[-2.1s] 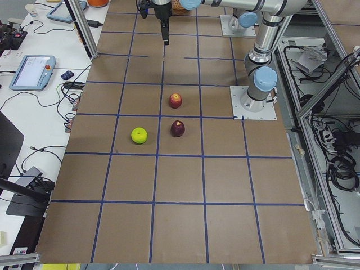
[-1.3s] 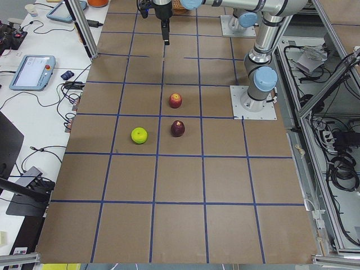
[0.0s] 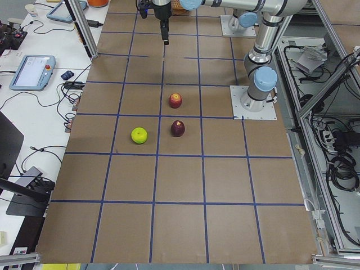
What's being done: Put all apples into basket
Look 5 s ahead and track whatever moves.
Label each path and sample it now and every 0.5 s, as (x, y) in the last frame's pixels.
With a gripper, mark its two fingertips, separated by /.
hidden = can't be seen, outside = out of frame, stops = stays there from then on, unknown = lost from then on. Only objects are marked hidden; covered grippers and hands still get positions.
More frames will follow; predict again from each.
red-yellow apple: (175, 101) (175, 101) (175, 101) (175, 101) (175, 101) (175, 101) (175, 101) (175, 98) (174, 94) (171, 79) (167, 55)
robot's left gripper: (167, 45)/(167, 33) (167, 46)/(167, 34) (163, 62)/(164, 50) (164, 87)/(166, 75) (167, 96)/(169, 84) (171, 103)/(172, 92) (174, 106)/(175, 94) (173, 106)/(174, 95) (172, 103)/(173, 94) (170, 80)/(170, 70) (166, 58)/(165, 49)

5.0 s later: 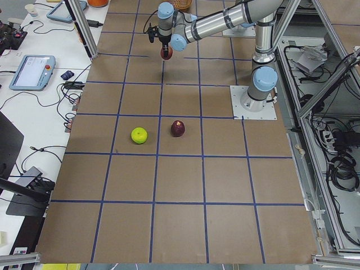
dark red apple: (178, 128) (178, 128) (178, 128) (178, 128) (178, 128) (178, 128) (178, 128) (178, 128) (177, 128) (176, 126) (172, 98)
robot's left gripper: (165, 57)/(164, 48) (163, 55)/(162, 47) (160, 54)/(160, 43) (156, 60)/(158, 50) (157, 78)/(161, 66) (163, 99)/(168, 86) (171, 120)/(176, 107) (173, 130)/(178, 117) (174, 134)/(179, 121) (173, 132)/(177, 120) (162, 104)/(165, 93)
robot's right gripper: outside outside outside outside (167, 17)/(166, 9) (162, 37)/(162, 29) (159, 53)/(159, 44) (159, 58)/(159, 50) (162, 61)/(161, 53) (164, 62)/(164, 54) (159, 42)/(159, 35)

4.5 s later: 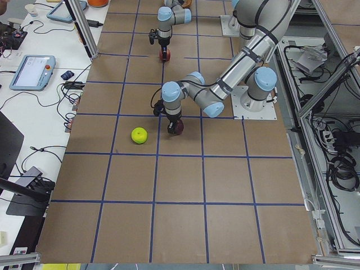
dark red apple: (177, 127) (172, 99) (167, 71) (163, 55) (160, 54) (154, 55) (151, 55) stops
robot's left gripper: (174, 132)/(178, 121) (162, 105)/(165, 94) (163, 75)/(163, 64) (163, 59)/(164, 49) (161, 57)/(161, 46) (154, 54)/(155, 43) (145, 67)/(149, 54) (141, 104)/(148, 91) (134, 127)/(143, 115) (134, 135)/(143, 123) (137, 143)/(146, 130)
robot's right gripper: (164, 62)/(164, 54) (159, 43)/(160, 37) (162, 14)/(162, 8) outside outside outside outside (164, 13)/(164, 6) (157, 37)/(159, 30) (148, 49)/(151, 42) (149, 56)/(152, 49)

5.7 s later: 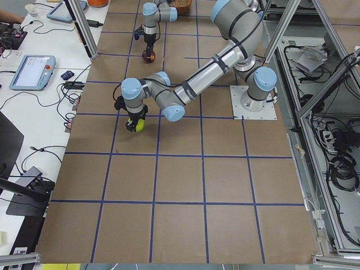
green apple: (137, 124) (145, 99) (154, 74) (161, 54) (162, 54) stops
robot's left gripper: (135, 130)/(143, 119) (150, 100)/(156, 88) (162, 73)/(165, 62) (164, 59)/(164, 48) (167, 59)/(167, 49) (167, 57)/(166, 46) (162, 52)/(161, 41) (166, 44)/(167, 33) (172, 41)/(174, 32) (176, 44)/(177, 34) (181, 47)/(181, 36)
robot's right gripper: (150, 61)/(152, 55) (149, 59)/(151, 52) (153, 38)/(156, 32) (164, 14)/(166, 7) (174, 2)/outside outside outside outside (160, 15)/(162, 10) (154, 40)/(159, 33) (158, 51)/(162, 43)

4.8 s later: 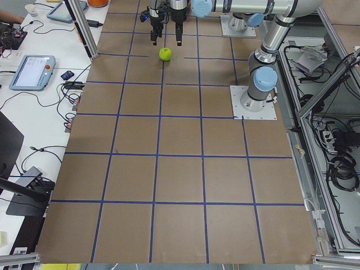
green apple: (165, 54) (165, 54) (165, 54) (164, 54) (163, 51) (159, 22) hidden hidden hidden hidden hidden
robot's right gripper: (156, 46)/(161, 39) (160, 53)/(162, 45) (163, 57)/(164, 49) (165, 60)/(166, 52) (163, 58)/(164, 51) (159, 28)/(160, 22) (164, 0)/outside outside outside outside outside

